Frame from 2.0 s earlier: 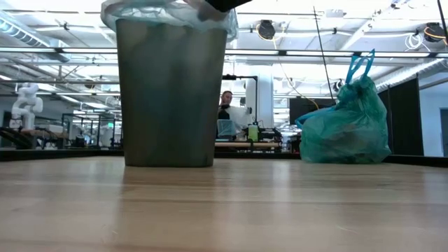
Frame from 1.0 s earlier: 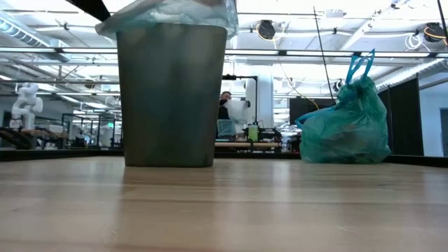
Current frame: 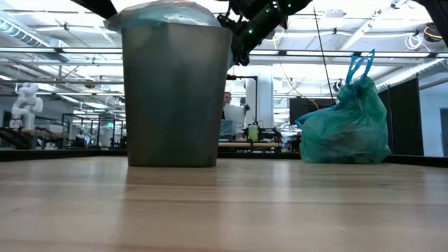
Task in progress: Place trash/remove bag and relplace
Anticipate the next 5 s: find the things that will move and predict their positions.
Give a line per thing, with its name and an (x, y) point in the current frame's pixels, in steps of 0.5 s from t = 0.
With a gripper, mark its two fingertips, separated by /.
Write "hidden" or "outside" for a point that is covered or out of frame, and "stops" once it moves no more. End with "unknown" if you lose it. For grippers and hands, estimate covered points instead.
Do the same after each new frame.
dark gray trash bin: (175, 88) (174, 88) (174, 87) (174, 87) (174, 87) (174, 87) (174, 87) (175, 86) (180, 84) (186, 87) (188, 87)
robot's left gripper: (120, 22)/(120, 22) (114, 38)/(114, 38) (115, 21)/(118, 17) outside outside outside (162, 1)/(162, 1) (161, 45)/(161, 45) (148, 65)/(148, 65) (142, 55)/(142, 55) (137, 63)/(137, 63)
robot's right gripper: (212, 72)/(212, 72) (215, 83)/(215, 83) (218, 78)/(218, 78) (219, 79)/(219, 79) (219, 79)/(219, 79) (219, 79)/(219, 79) (218, 79)/(218, 79) (219, 79)/(219, 79) (223, 82)/(223, 82) stops

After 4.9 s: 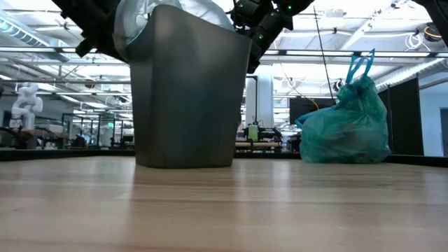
dark gray trash bin: (188, 87) (191, 87) (194, 86) (196, 86) (197, 86) (198, 85) (198, 85) (198, 85) (198, 85) (195, 87) (195, 87)
translucent white bin liner: (176, 24) (179, 24) (182, 23) (183, 22) (183, 22) (183, 21) (183, 21) (183, 21) (184, 24) (186, 35) (186, 31)
robot's right gripper: (226, 84)/(226, 84) (233, 80)/(233, 80) (261, 97)/(261, 97) (251, 3)/(251, 3) (215, 13)/(215, 13) outside outside (201, 8)/(201, 8) (207, 8)/(207, 8) (213, 50)/(213, 50) outside

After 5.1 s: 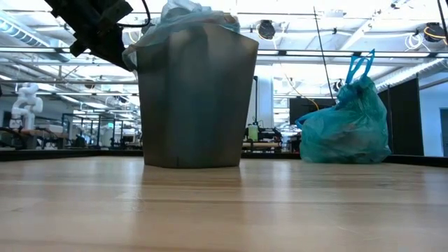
dark gray trash bin: (195, 87) (199, 87) (203, 87) (207, 86) (212, 86) stops
translucent white bin liner: (186, 29) (192, 29) (198, 28) (204, 28) (207, 26) stops
robot's right gripper: outside (233, 53)/(233, 53) (253, 40)/(253, 40) (269, 37)/(269, 37) (274, 30)/(274, 30) (276, 16)/(266, 24) (272, 32)/(271, 32) (275, 23)/(270, 27) (272, 28)/(265, 35) (271, 32)/(269, 34) (273, 31)/(266, 39)

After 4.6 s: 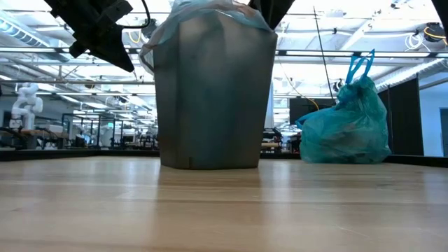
dark gray trash bin: (213, 85) (212, 85) (212, 85) (211, 85) (209, 86) (205, 87) stops
translucent white bin liner: (208, 27) (208, 27) (208, 27) (208, 28) (207, 32) (204, 38) (204, 40) (206, 38) stops
robot's left gripper: (133, 70)/(133, 70) (133, 70)/(133, 70) (133, 70)/(133, 70) (134, 69)/(134, 69) (134, 69)/(134, 69) (134, 69)/(134, 69) (139, 78)/(139, 78) (146, 37)/(146, 37) (119, 48)/(119, 48) (139, 22)/(139, 22) (150, 60)/(150, 60)
robot's right gripper: (273, 30)/(269, 33) (272, 34)/(267, 39) (275, 29)/(275, 29) (279, 40)/(279, 40) (272, 52)/(272, 52) (258, 70)/(258, 70) (258, 85)/(258, 85) stops

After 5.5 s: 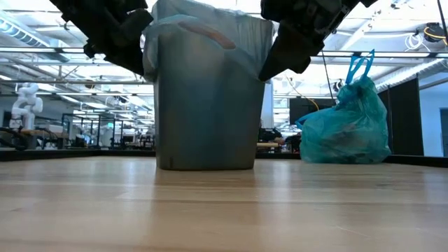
translucent white bin liner: (209, 37) (209, 33) (209, 33) (209, 33) (209, 28) (209, 27) (207, 26) (206, 25) (205, 25) (211, 26) (217, 26)
robot's left gripper: (151, 76)/(151, 76) (151, 77)/(151, 77) (151, 77)/(151, 77) (150, 79)/(150, 79) (146, 72)/(146, 72) (116, 67)/(116, 67) (121, 41)/(121, 41) (125, 50)/(125, 50) (146, 63)/(146, 63) (161, 87)/(161, 87) (164, 89)/(164, 89)
robot's right gripper: (262, 80)/(262, 80) (276, 34)/(270, 47) (270, 25)/(270, 25) (236, 77)/(236, 77) (244, 87)/(244, 87) (254, 80)/(254, 80) (247, 68)/(247, 68) (240, 54)/(240, 54) (239, 58)/(239, 58) (241, 83)/(241, 83) (263, 81)/(263, 81)

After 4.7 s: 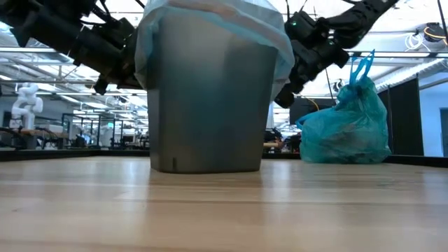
dark gray trash bin: (211, 82) (214, 82) (218, 82) (223, 82) (228, 83) (223, 83) (216, 82) (210, 82) (207, 81) (219, 77) (232, 74)
translucent white bin liner: (215, 27) (218, 26) (221, 29) (225, 34) (229, 34) (223, 33) (218, 32) (212, 32) (210, 29) (221, 22) (232, 14)
robot's left gripper: (161, 88)/(161, 88) (166, 90)/(166, 90) (168, 91)/(168, 91) (175, 100)/(175, 100) (182, 104)/(182, 104) (183, 107)/(183, 107) (167, 95)/(167, 95) (151, 101)/(151, 101) (145, 88)/(145, 88) (131, 70)/(131, 70) outside
robot's right gripper: (254, 100)/(254, 100) (280, 52)/(280, 52) (296, 25)/(296, 25) (288, 80)/(288, 80) outside (229, 49)/(229, 49) (235, 68)/(235, 68) (234, 53)/(234, 53) outside outside outside

